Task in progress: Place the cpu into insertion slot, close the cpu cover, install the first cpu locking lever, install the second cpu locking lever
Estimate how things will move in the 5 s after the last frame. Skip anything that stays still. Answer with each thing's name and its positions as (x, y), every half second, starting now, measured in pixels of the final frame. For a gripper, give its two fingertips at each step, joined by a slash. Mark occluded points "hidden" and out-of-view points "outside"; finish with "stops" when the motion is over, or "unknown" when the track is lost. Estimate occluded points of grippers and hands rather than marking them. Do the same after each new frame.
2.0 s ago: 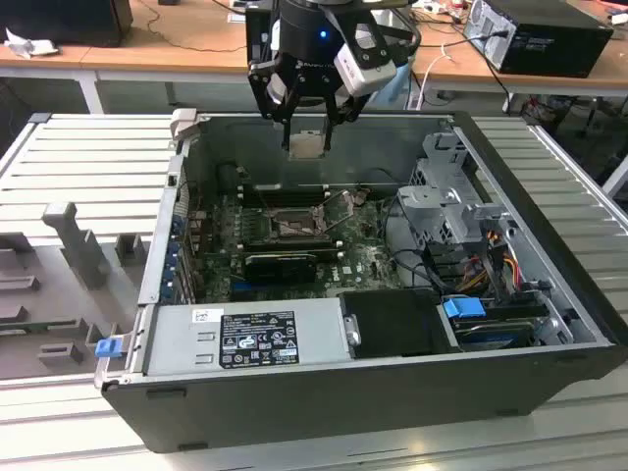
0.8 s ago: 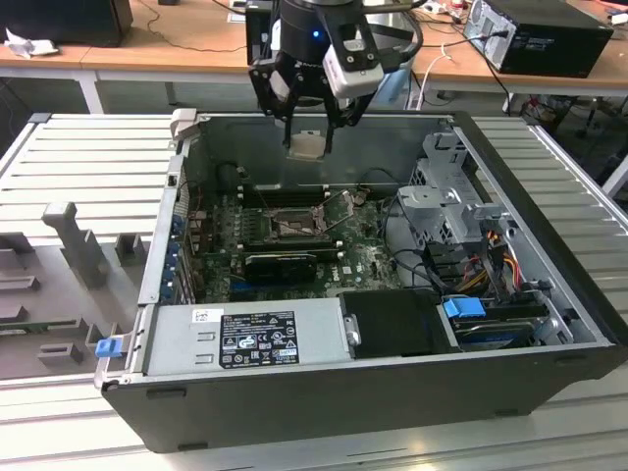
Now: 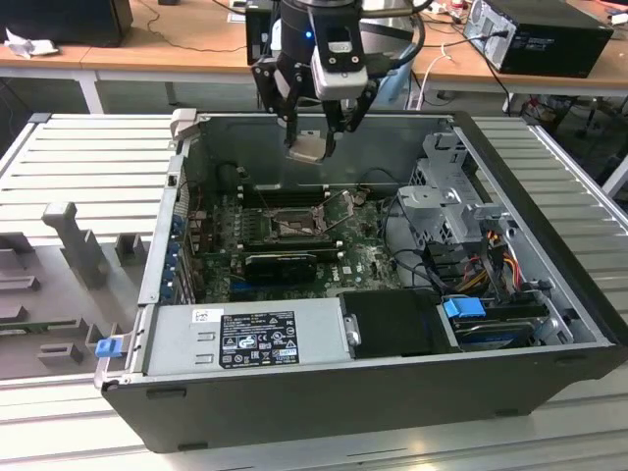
gripper: (327, 156)/(294, 147) (328, 157)/(296, 148) (328, 159)/(297, 148) (328, 160)/(299, 148) (328, 162)/(300, 148) (328, 163)/(301, 148) (328, 163)/(302, 148) (328, 164)/(302, 149) (328, 168)/(303, 151) stops

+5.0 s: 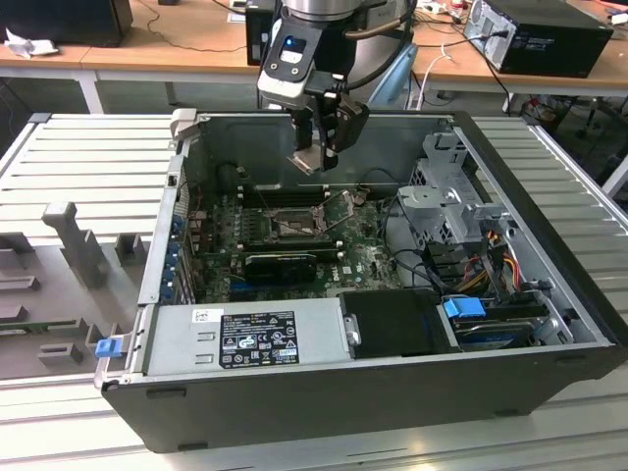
silver square CPU: (312, 160) (312, 161) (312, 162) (312, 163) (312, 164) (312, 166) (312, 167) (312, 168) (313, 170) stops
gripper: (327, 171)/(306, 153) (327, 172)/(306, 154) (326, 174)/(306, 155) (326, 175)/(308, 156) (325, 176)/(310, 156) (325, 178)/(310, 158) (324, 180)/(312, 159) (322, 182)/(314, 161) (322, 184)/(315, 163) stops

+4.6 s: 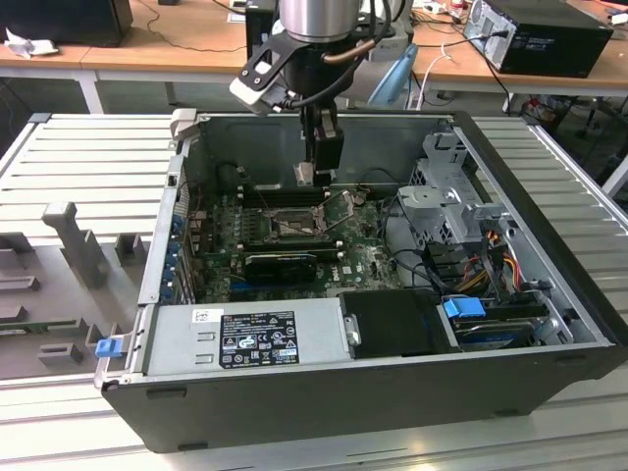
silver square CPU: (313, 174) (314, 174) (314, 175) (314, 176) (314, 177) (314, 179) (314, 181) (314, 183) stops
gripper: (321, 188)/(315, 167) (320, 189)/(315, 167) (319, 190)/(317, 168) (319, 191)/(317, 169) (319, 193)/(316, 171) (318, 194)/(316, 172) (318, 196)/(316, 174) (318, 198)/(316, 176) stops

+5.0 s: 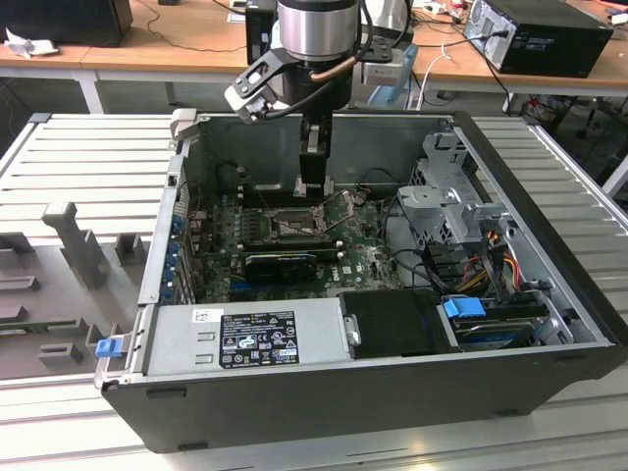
silver square CPU: (314, 187) (314, 189) (314, 190) (313, 191) (313, 193) (313, 195) (312, 197) (312, 200) (310, 203) (307, 206) (304, 209)
gripper: (316, 202)/(318, 180) (315, 203)/(318, 182) (315, 204)/(318, 183) (314, 206)/(319, 185) (315, 208)/(317, 187) (317, 210)/(314, 188) (317, 211)/(313, 190) (317, 213)/(312, 191) (315, 218)/(310, 197) (307, 223)/(302, 202) (301, 221)/(297, 200)

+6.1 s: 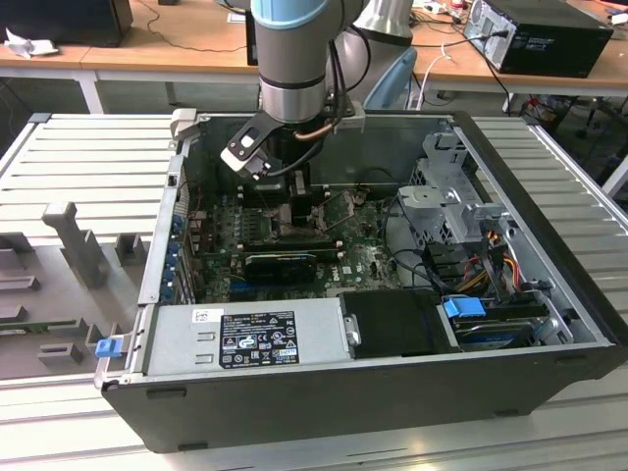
gripper: (298, 228)/(295, 208) (298, 232)/(295, 212) (298, 233)/(295, 213) (298, 235)/(295, 215) (298, 237)/(296, 217) (298, 238)/(295, 218) (298, 238)/(295, 215) (298, 235)/(296, 212) (298, 230)/(296, 217) stops

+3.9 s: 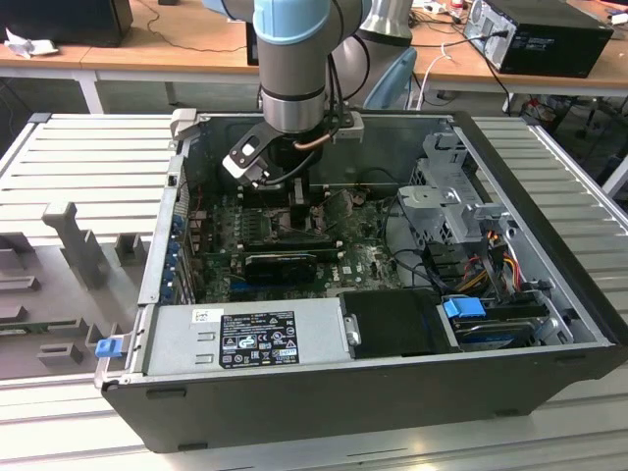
gripper: (298, 231)/(296, 216) (297, 225)/(297, 222) (297, 222)/(297, 222) (297, 220)/(297, 219) (298, 217)/(298, 217) (298, 217)/(298, 216) (298, 215)/(298, 215) (298, 213)/(298, 213) (303, 213)/(303, 213) stops

